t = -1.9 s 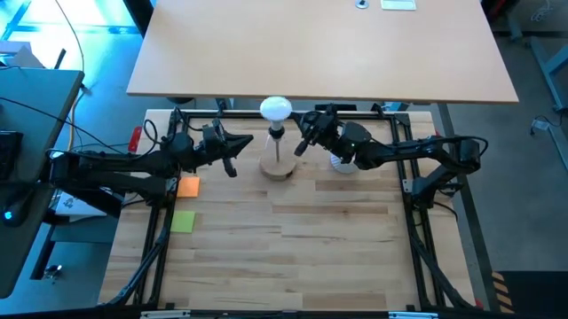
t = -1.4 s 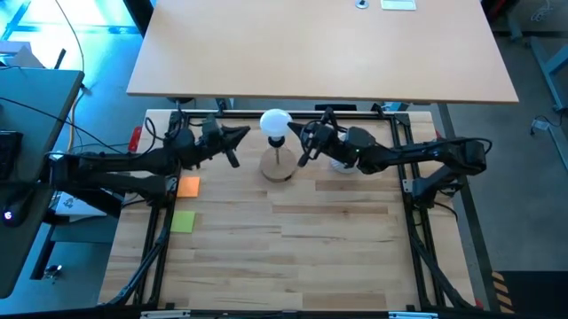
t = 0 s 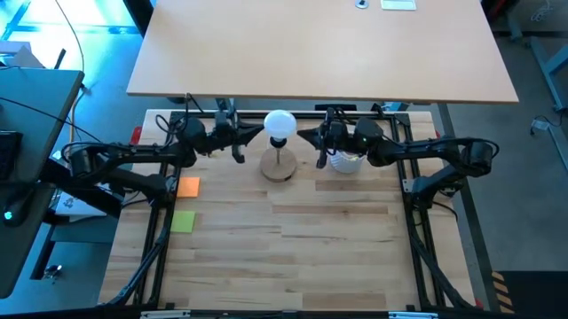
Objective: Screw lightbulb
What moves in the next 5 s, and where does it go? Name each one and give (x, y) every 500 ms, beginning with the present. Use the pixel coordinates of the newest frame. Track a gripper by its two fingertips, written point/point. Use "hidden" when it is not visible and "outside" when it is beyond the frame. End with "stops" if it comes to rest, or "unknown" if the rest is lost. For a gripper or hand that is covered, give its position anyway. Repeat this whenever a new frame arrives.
white light bulb: (280, 125) (277, 124) (276, 123) (278, 124) (264, 117) (254, 113) (255, 113) (255, 113) (256, 114) (259, 117) (252, 113)
lamp stand with round wooden base: (278, 160) (278, 160) (278, 160) (278, 160) (268, 156) (261, 152) stops
robot's left gripper: (264, 126)/(264, 126) (260, 132)/(260, 132) (259, 133)/(259, 133) (254, 108)/(254, 108) (267, 137)/(267, 137) (257, 135)/(257, 135) (238, 113)/(238, 113) (247, 124)/(247, 124) (234, 110)/(234, 110) (251, 124)/(251, 124) (232, 112)/(232, 112)
robot's right gripper: (297, 132)/(297, 132) (297, 133)/(297, 133) (300, 126)/(300, 126) (301, 126)/(301, 126) (297, 114)/(297, 114) (293, 124)/(293, 124) (275, 125)/(275, 125) (272, 111)/(272, 111) (272, 117)/(272, 117) (276, 101)/(276, 101) (273, 113)/(273, 113)

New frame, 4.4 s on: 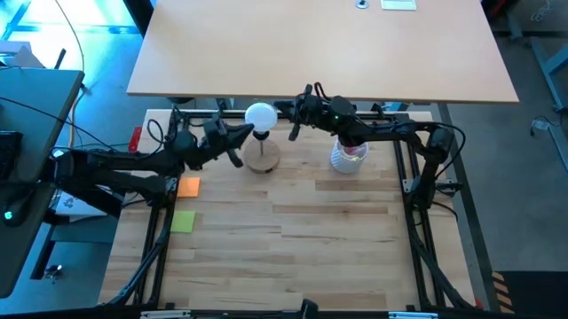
white light bulb: (261, 118) (252, 113) (252, 113) (252, 113) (253, 112) (253, 112) (253, 112) (251, 111) (245, 109) (241, 109) (238, 108)
lamp stand with round wooden base: (261, 152) (259, 150) (259, 150) (259, 150) (259, 149) (258, 149) (256, 150) (253, 150) (251, 148) stops
robot's left gripper: (253, 124)/(253, 124) (232, 113)/(232, 113) (246, 122)/(246, 122) (235, 112)/(235, 112) (242, 115)/(242, 115) (236, 116)/(236, 116) (241, 115)/(241, 115) (240, 118)/(240, 118) (231, 115)/(231, 115) (239, 124)/(239, 124) (225, 117)/(225, 117)

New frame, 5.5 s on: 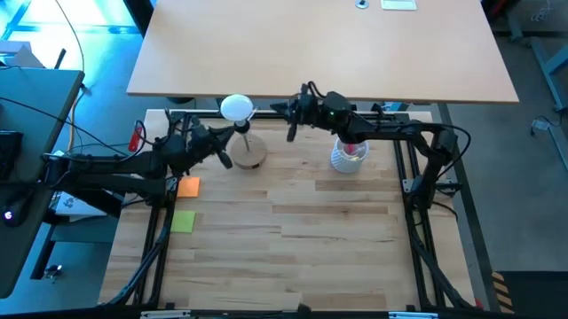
robot's left gripper: (235, 125)/(235, 125) (220, 115)/(220, 115) (223, 111)/(223, 111) (217, 116)/(217, 116) (228, 115)/(228, 115) (216, 117)/(216, 117) (221, 108)/(221, 108) (227, 116)/(227, 116) (227, 109)/(227, 109) (229, 116)/(229, 116) (225, 103)/(225, 103)
robot's right gripper: (270, 107)/(270, 107) (268, 114)/(268, 114) (253, 111)/(253, 111) (257, 101)/(257, 101) (254, 105)/(254, 105) (260, 95)/(260, 95) (255, 110)/(255, 110) (262, 90)/(262, 90) (256, 105)/(256, 105) (260, 91)/(260, 91) (256, 99)/(256, 99)

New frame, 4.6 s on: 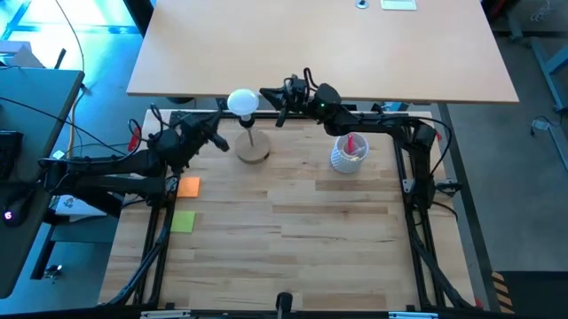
robot's left gripper: (223, 111)/(223, 111) (229, 104)/(229, 104) (227, 102)/(227, 102) (229, 97)/(229, 97) (236, 107)/(236, 107) (226, 102)/(226, 102) (234, 106)/(234, 106) (234, 110)/(234, 110) (235, 108)/(235, 108) (238, 114)/(238, 114) (229, 99)/(229, 99)
robot's right gripper: (261, 90)/(261, 90) (257, 97)/(257, 97) (266, 82)/(266, 82) (267, 104)/(267, 104) (267, 91)/(267, 91) (275, 84)/(275, 84) (267, 100)/(267, 100) (276, 86)/(276, 86) (263, 104)/(263, 104) (270, 85)/(270, 85) (266, 98)/(266, 98)

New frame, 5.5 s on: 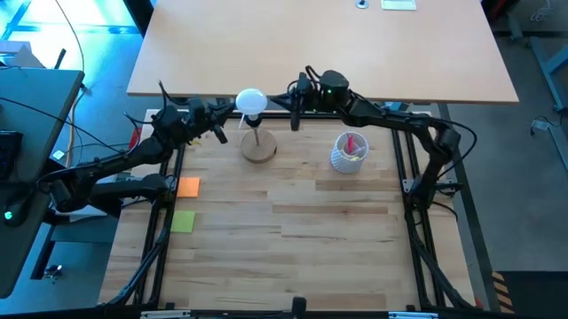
robot's right gripper: (272, 99)/(272, 99) (268, 95)/(268, 95) (271, 100)/(271, 100) (271, 85)/(271, 85) (268, 102)/(268, 102) (269, 90)/(269, 90) (268, 99)/(268, 99) (276, 85)/(276, 85) (270, 92)/(270, 92) (281, 88)/(281, 88) (271, 92)/(271, 92)

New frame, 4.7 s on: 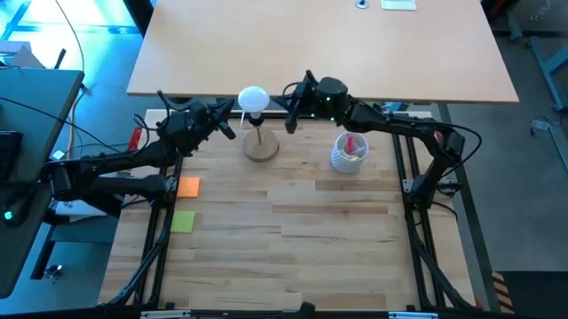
robot's left gripper: (233, 99)/(233, 99) (246, 112)/(246, 112) (233, 104)/(233, 104) (234, 107)/(234, 107) (234, 107)/(234, 107) (235, 108)/(235, 108) (235, 108)/(235, 108) (235, 108)/(235, 108) (235, 108)/(235, 108) (227, 99)/(227, 99) (235, 97)/(235, 97)
robot's right gripper: (276, 97)/(276, 97) (273, 86)/(273, 86) (275, 112)/(276, 111) (258, 120)/(261, 106) (249, 114)/(251, 105) (248, 112)/(249, 104) (250, 115)/(251, 107) (252, 114)/(254, 105) (257, 116)/(258, 106) (274, 111)/(277, 100) (280, 110)/(282, 99)

